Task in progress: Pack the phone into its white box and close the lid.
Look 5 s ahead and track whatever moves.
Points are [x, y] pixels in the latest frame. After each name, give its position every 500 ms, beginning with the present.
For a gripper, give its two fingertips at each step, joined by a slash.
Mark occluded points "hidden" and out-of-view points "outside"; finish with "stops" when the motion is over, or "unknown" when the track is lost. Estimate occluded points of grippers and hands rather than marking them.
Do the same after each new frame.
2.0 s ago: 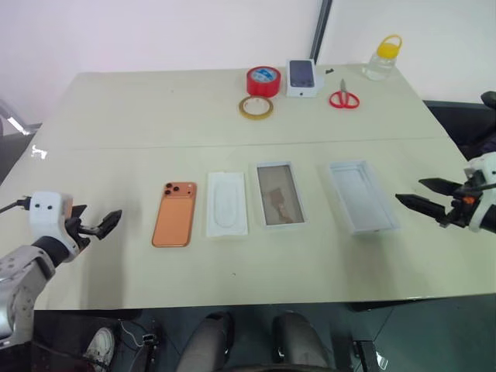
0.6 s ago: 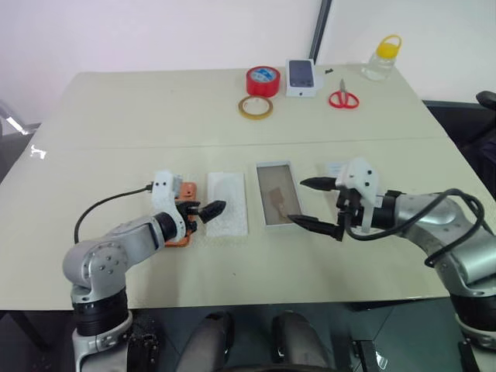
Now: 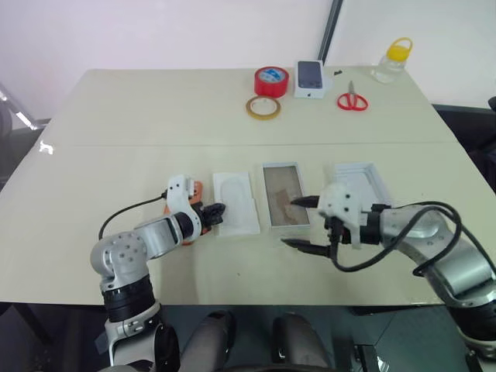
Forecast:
white insert tray: [236, 203] [236, 202] [218, 179] [222, 175] [237, 188] [240, 198] [240, 197] [236, 197] [238, 197] stops
white box base with brown interior: [286, 196] [283, 195] [271, 199] [246, 198] [246, 197] [247, 197] [245, 197] stops
left gripper: [226, 205]/[221, 216] [225, 203]/[223, 213] [206, 181]/[203, 191] [210, 177]/[208, 188] [225, 188]/[227, 201] [228, 195]/[230, 207] [229, 183]/[222, 191] [201, 188]/[174, 181] [197, 230]/[177, 208] [201, 242]/[182, 217] [198, 236]/[178, 215]
right gripper: [281, 239]/[290, 202] [278, 235]/[280, 221] [259, 232]/[261, 227] [242, 231]/[243, 223] [275, 225]/[278, 201] [272, 214]/[275, 193] [267, 197]/[268, 188] [253, 178]/[254, 176] [234, 186]/[236, 184] [234, 191]/[236, 189] [234, 207]/[235, 205]

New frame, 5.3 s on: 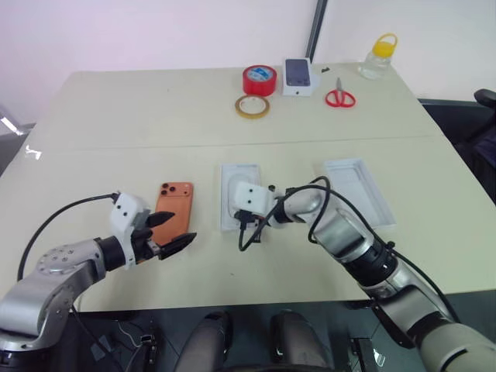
orange phone: [172, 215] [169, 215] [168, 215] [169, 214] [171, 212] [174, 213] [177, 215] [181, 215] [186, 183] [220, 179] [243, 192]
left gripper: [197, 233]/[175, 214] [182, 217]/[161, 212] [177, 208]/[156, 213] [180, 208]/[162, 214] [183, 208]/[168, 215] [185, 210]/[174, 216] [185, 213]/[176, 219] [180, 218]/[175, 223] [184, 189]/[180, 195] [217, 184]/[211, 189] [242, 191]/[232, 197]
right gripper: [233, 216]/[235, 214] [206, 216]/[207, 214] [186, 221]/[186, 218] [184, 223]/[185, 220] [182, 225]/[183, 222] [186, 220]/[187, 217] [198, 215]/[199, 212] [201, 215]/[201, 212] [226, 198]/[227, 196] [260, 189]/[261, 187] [276, 188]/[277, 186]

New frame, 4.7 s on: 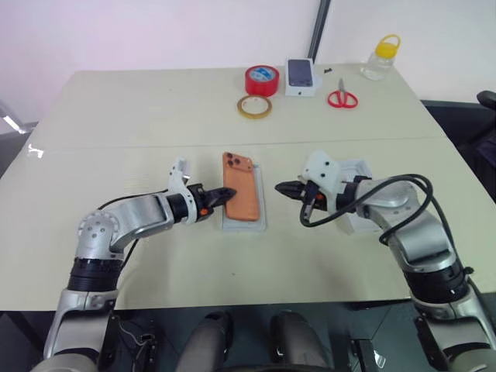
orange phone: [241, 187] [245, 195] [244, 196] [243, 196] [245, 196] [285, 208] [317, 222] [315, 221] stops
white insert tray: [243, 197] [244, 197] [244, 197] [243, 197] [245, 198] [285, 209] [317, 223] [315, 223] stops
white box base with brown interior: [243, 198] [244, 198] [244, 198] [243, 198] [246, 198] [285, 208] [317, 222] [315, 222] stops
left gripper: [236, 191]/[231, 195] [246, 191]/[233, 198] [233, 194]/[224, 199] [221, 197]/[215, 200] [225, 200]/[222, 202] [264, 212]/[261, 215] [293, 228]/[290, 229] [291, 224]/[287, 226] [284, 221]/[281, 222] [270, 215]/[267, 218] [260, 210]/[257, 212]
right gripper: [274, 188]/[276, 186] [277, 188]/[277, 185] [274, 191]/[275, 188] [271, 194]/[272, 192] [262, 200]/[263, 198] [301, 208]/[303, 206] [329, 221]/[331, 219] [332, 223]/[334, 220] [337, 218]/[341, 215] [337, 211]/[355, 208] [335, 201]/[360, 197]

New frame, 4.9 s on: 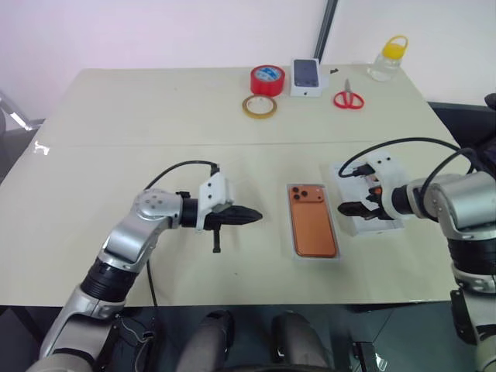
white box lid with phone picture: [367, 197] [346, 163] [293, 139] [266, 190] [282, 205] [294, 212] [300, 213] [310, 216] stops
left gripper: [263, 215]/[260, 217] [251, 190]/[248, 192] [232, 167]/[229, 170] [247, 187]/[245, 190] [277, 202]/[274, 204] [262, 188]/[259, 190] [273, 204]/[269, 206] [282, 212]/[279, 214] [286, 214]/[283, 216] [286, 211]/[283, 213] [280, 192]/[277, 194]
right gripper: [337, 208]/[364, 203] [325, 175]/[342, 175] [288, 151]/[295, 154] [257, 184]/[264, 188] [298, 191]/[307, 195] [322, 200]/[326, 199] [325, 205]/[327, 202] [330, 209]/[332, 207] [334, 211]/[336, 209] [334, 211]/[335, 208] [342, 207]/[343, 204]

